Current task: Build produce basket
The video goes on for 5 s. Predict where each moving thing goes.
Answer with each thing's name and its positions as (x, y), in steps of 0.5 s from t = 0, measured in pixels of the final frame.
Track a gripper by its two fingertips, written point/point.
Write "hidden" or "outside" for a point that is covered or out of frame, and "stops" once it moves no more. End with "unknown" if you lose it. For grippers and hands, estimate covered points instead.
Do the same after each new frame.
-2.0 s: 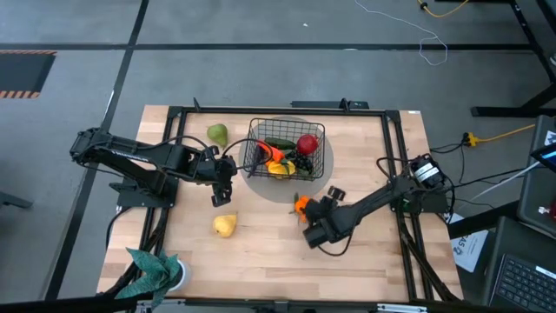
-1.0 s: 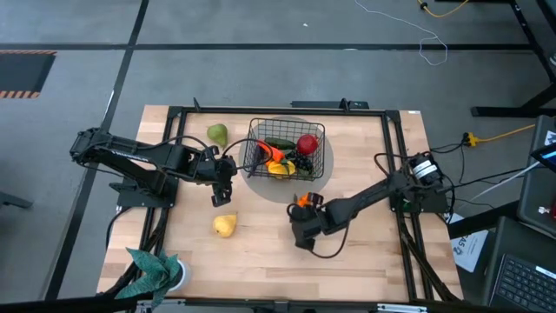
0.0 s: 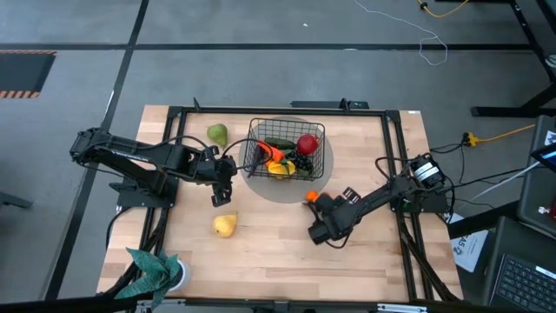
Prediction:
orange tangerine cluster: (316, 201) (316, 200) (316, 196) (316, 194) (315, 193) (305, 198) (294, 206) (282, 214) (275, 219) (283, 198) (301, 164)
robot's right gripper: (331, 207)/(336, 202) (327, 202)/(332, 197) (335, 204)/(341, 199) (319, 210)/(324, 206) (316, 203)/(322, 199) (315, 198)/(318, 195) (311, 207)/(311, 207) (290, 220)/(290, 220) (282, 221)/(282, 221) (291, 197)/(291, 197) (308, 166)/(308, 166)

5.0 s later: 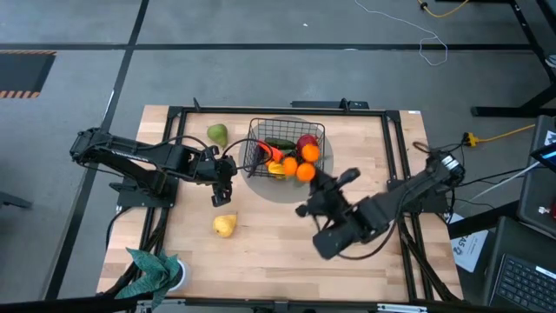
orange tangerine cluster: (301, 164) (318, 132) (315, 128) (304, 130) (294, 135) (284, 142) stops
robot's left gripper: (231, 173)/(233, 182) (231, 173)/(233, 182) (231, 173)/(233, 182) (231, 173)/(233, 182) (231, 173)/(233, 182) (231, 173)/(233, 182) (234, 173)/(236, 182) (235, 173)/(238, 182) (244, 173)/(247, 182) (223, 157)/(229, 163) (217, 151)/(224, 155)
robot's right gripper: (308, 166)/(308, 166) (324, 142)/(324, 142) (324, 137)/(324, 137) (316, 138)/(317, 137) (313, 141)/(319, 134) (328, 170)/(333, 163) (332, 192)/(336, 183) (333, 197)/(336, 189) stops

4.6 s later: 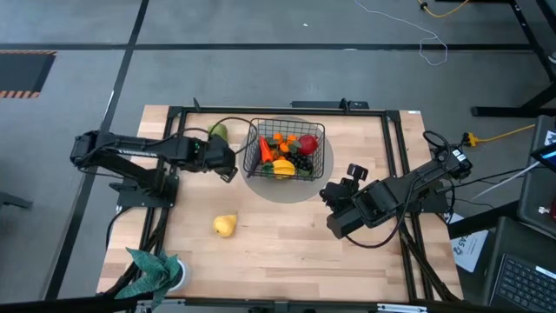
green pear: (218, 135) (218, 135) (218, 135) (218, 135) (218, 135) (219, 136) (219, 137) (219, 138) (219, 138) (218, 138) (232, 138)
robot's left gripper: (220, 155)/(226, 160) (218, 151)/(225, 154) (222, 152)/(229, 154) (223, 150)/(230, 152) (222, 149)/(228, 151) (224, 152)/(224, 152) (227, 153)/(227, 153) (214, 153)/(214, 153) (202, 155)/(202, 155) (216, 157)/(216, 157) (235, 158)/(235, 158)

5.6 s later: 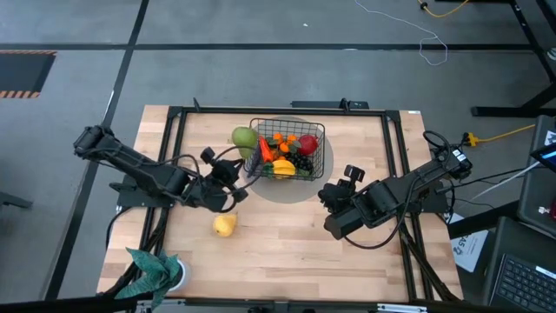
green pear: (245, 140) (252, 138) (258, 137) (265, 135) stops
yellow pear: (225, 225) (225, 225) (225, 225) (225, 225) (225, 225) (225, 225) (236, 226) (265, 226) (293, 227) (305, 228) (305, 227)
robot's left gripper: (244, 160)/(244, 160) (263, 157)/(263, 157) (263, 151)/(263, 152) (260, 148)/(263, 153) (255, 189)/(256, 194) (225, 219)/(226, 224) (203, 217)/(205, 222) (242, 223)/(244, 227) (282, 217)/(284, 222) (280, 220)/(281, 225) (278, 236)/(278, 241)
robot's right gripper: (328, 199)/(332, 190) (328, 199)/(331, 190) (328, 199)/(331, 190) (328, 199)/(331, 190) (328, 199)/(331, 190) (328, 200)/(331, 191) (327, 201)/(330, 192) (326, 201)/(330, 192) (325, 201)/(328, 193) (326, 206)/(330, 198) (337, 220)/(342, 213)

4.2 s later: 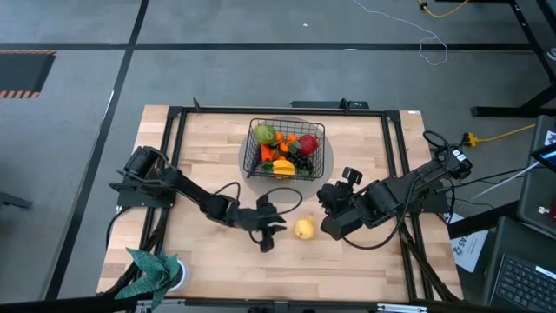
robot's left gripper: (286, 221)/(287, 227) (280, 220)/(280, 225) (280, 234)/(280, 239) stops
robot's right gripper: (325, 201)/(328, 193) (331, 218)/(334, 209) (342, 216)/(347, 209) (324, 204)/(330, 200) (316, 213)/(320, 208) (320, 226)/(323, 220) (326, 235)/(329, 228) (324, 239)/(326, 232) (321, 237)/(323, 230) (316, 239)/(318, 231) (316, 235)/(316, 234)

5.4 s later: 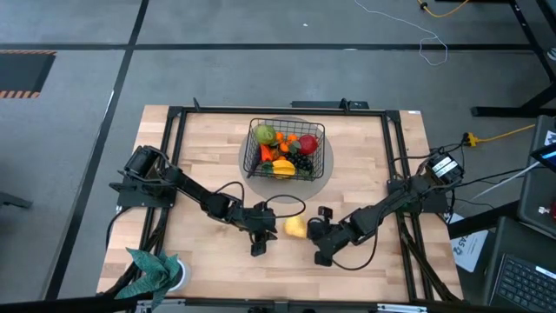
yellow pear: (296, 227) (287, 206) (291, 181) (292, 159) (297, 144) (299, 139) (291, 140) (285, 140) (286, 142) (286, 147) (286, 152)
robot's left gripper: (277, 233)/(277, 238) (277, 233)/(277, 238) (279, 237)/(278, 243) (279, 248)/(277, 253) (270, 254)/(267, 258) (243, 231)/(238, 236) (239, 220)/(235, 226) (238, 204)/(236, 210) stops
robot's right gripper: (309, 237)/(309, 237) (303, 212)/(303, 212) (308, 187)/(308, 187) (308, 162)/(308, 162) (316, 151)/(316, 151) (320, 141)/(320, 141) (307, 143)/(307, 143) (304, 145)/(304, 145) (303, 145)/(303, 145) (303, 145)/(304, 142) (302, 143)/(306, 136)

